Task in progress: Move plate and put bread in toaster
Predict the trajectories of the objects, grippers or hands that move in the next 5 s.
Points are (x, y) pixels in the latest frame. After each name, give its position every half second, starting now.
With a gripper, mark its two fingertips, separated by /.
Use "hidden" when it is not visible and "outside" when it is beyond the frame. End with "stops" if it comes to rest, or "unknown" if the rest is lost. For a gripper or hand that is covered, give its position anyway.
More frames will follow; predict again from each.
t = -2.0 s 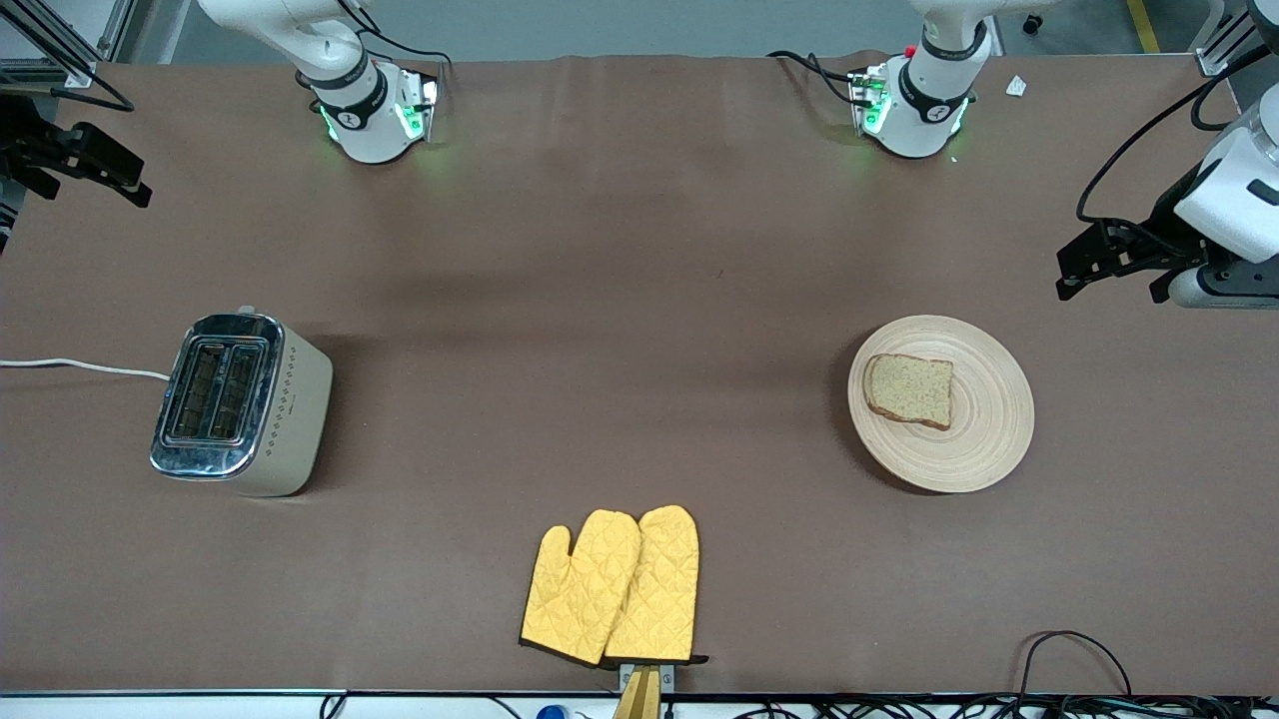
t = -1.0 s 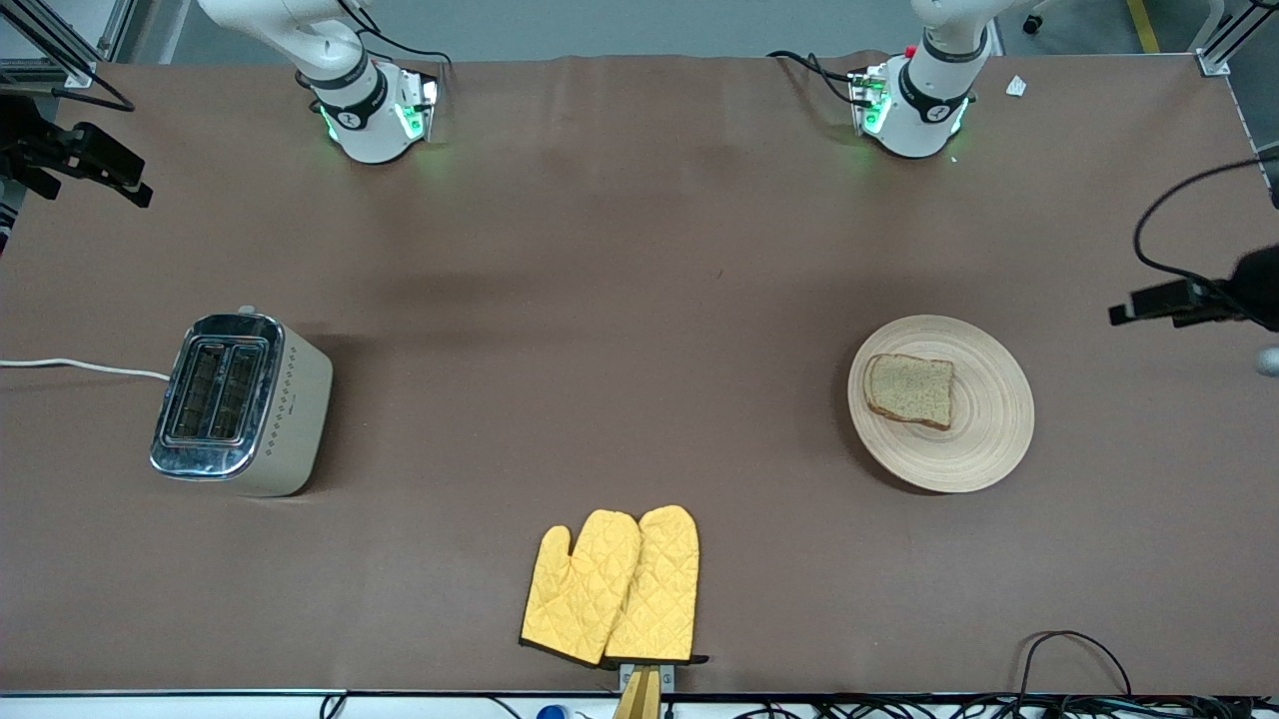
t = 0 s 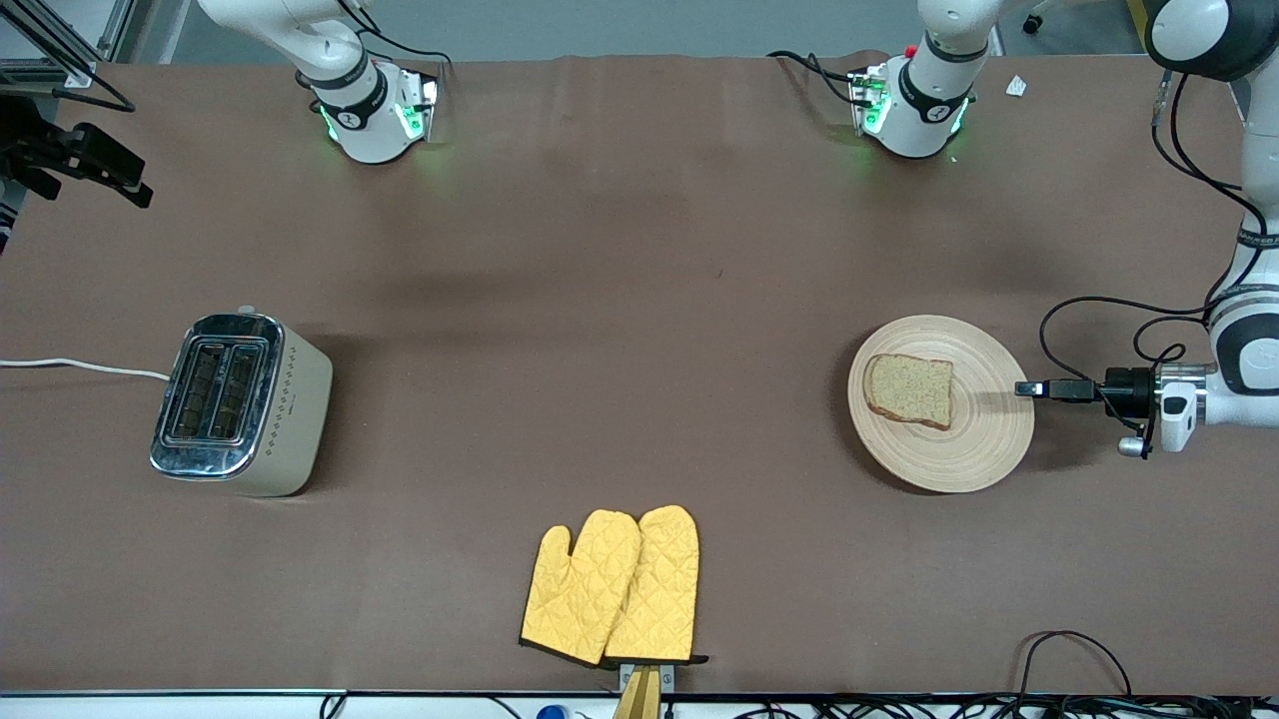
round wooden plate: (941, 403) (941, 404) (935, 409) (930, 414) (897, 417) (768, 414) (629, 417) (566, 418) stops
slice of bread: (909, 389) (909, 390) (903, 396) (896, 402) (864, 405) (740, 398) (602, 403) (542, 408) stops
robot's left gripper: (1016, 389)/(1025, 391) (1004, 392)/(1011, 394) (995, 396)/(999, 397) (998, 397)/(999, 398) (973, 415)/(974, 416) (843, 413)/(844, 415) (684, 412)/(686, 413) (624, 403)/(627, 403) (624, 407)/(629, 408) (659, 429)/(684, 431) (772, 438)/(810, 441)
robot's right gripper: (61, 193)/(146, 200) (60, 193)/(146, 200) (60, 193)/(146, 200) (60, 193)/(146, 200) (60, 194)/(145, 201) (47, 193)/(132, 203) (57, 204)/(141, 213) (54, 204)/(137, 215) (54, 206)/(137, 216) (54, 208)/(138, 218) (121, 226)/(202, 240)

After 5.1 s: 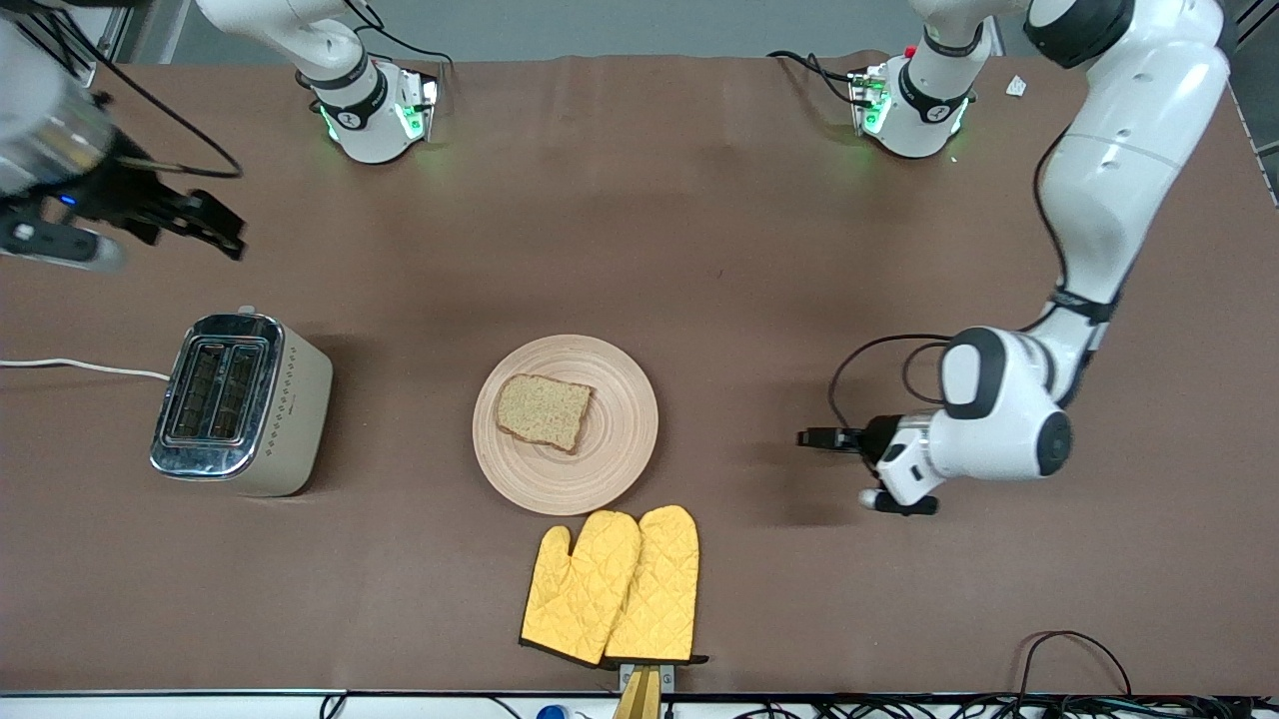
robot's left gripper: (799, 437)/(840, 443) (946, 410)/(1004, 424) (1038, 345)/(1116, 359) (1074, 335)/(1158, 346) (1087, 302)/(1180, 313) (1084, 283)/(1176, 291) (1078, 275)/(1165, 281) (1083, 277)/(1168, 281) (1083, 277)/(1169, 282) (1090, 285)/(1176, 288) (1087, 287)/(1173, 291)
robot's right gripper: (162, 240)/(240, 254) (352, 330)/(415, 349) (432, 385)/(486, 403) (461, 390)/(512, 407) (486, 392)/(531, 405) (488, 401)/(519, 410) (485, 403)/(514, 412) (488, 403)/(513, 411) (491, 404)/(512, 410) (495, 406)/(507, 411) (501, 408)/(503, 409)

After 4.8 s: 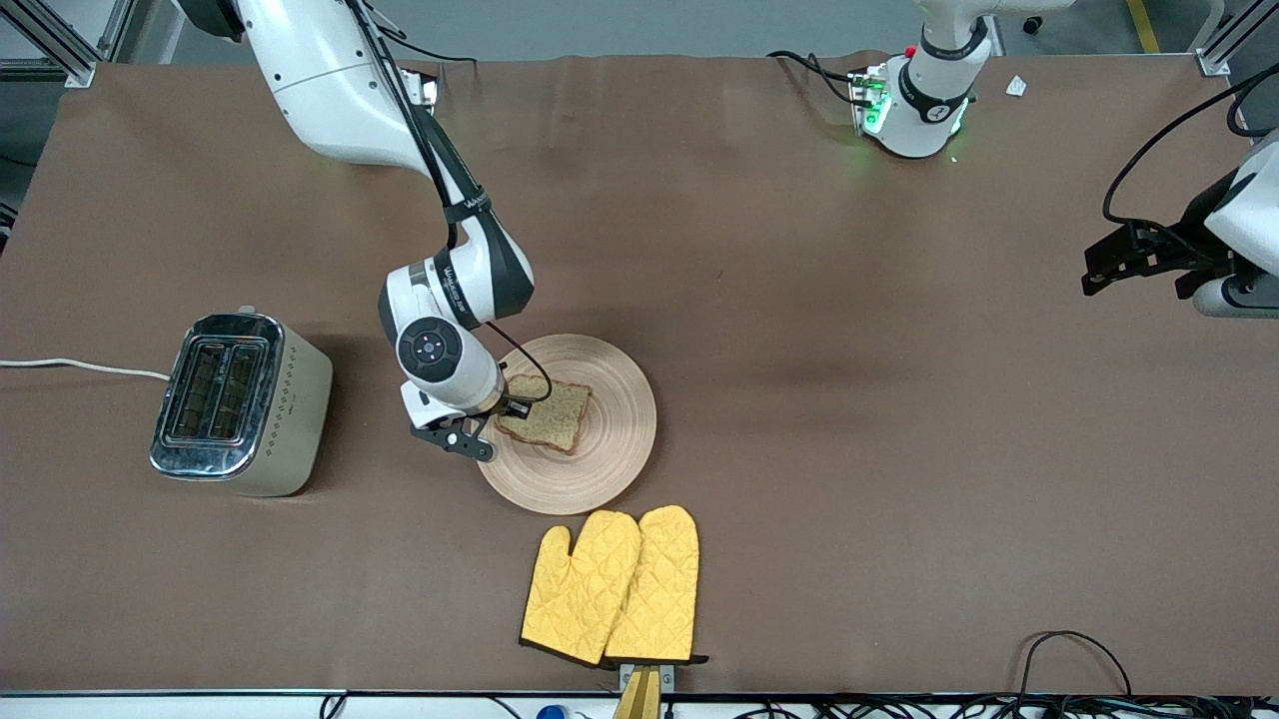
slice of bread: (542, 411) (540, 409) (526, 399) (444, 364) (337, 368) (230, 371) (201, 373) (194, 375) (199, 380) (211, 385) (222, 390)
robot's right gripper: (499, 408)/(504, 409) (501, 408)/(503, 409) (497, 383)/(498, 383) (400, 345)/(402, 346) (251, 360)/(253, 361) (194, 370)/(196, 371) (175, 378)/(177, 378) (159, 379)/(161, 379) (159, 386)/(161, 386) (174, 398)/(176, 398) (198, 408)/(222, 407)

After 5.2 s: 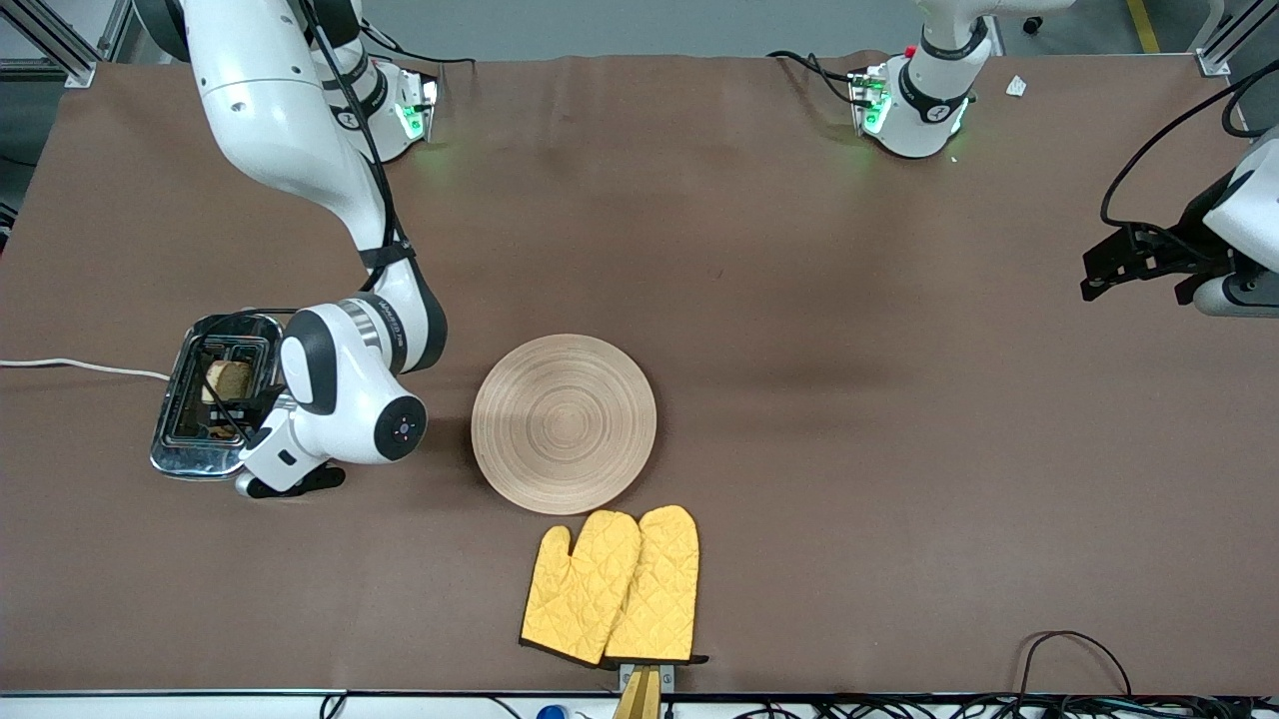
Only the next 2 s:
robot's right gripper: (202, 408)/(244, 406) (223, 408)/(294, 409) (137, 361)/(223, 378) (72, 233)/(156, 248) (73, 201)/(150, 215)

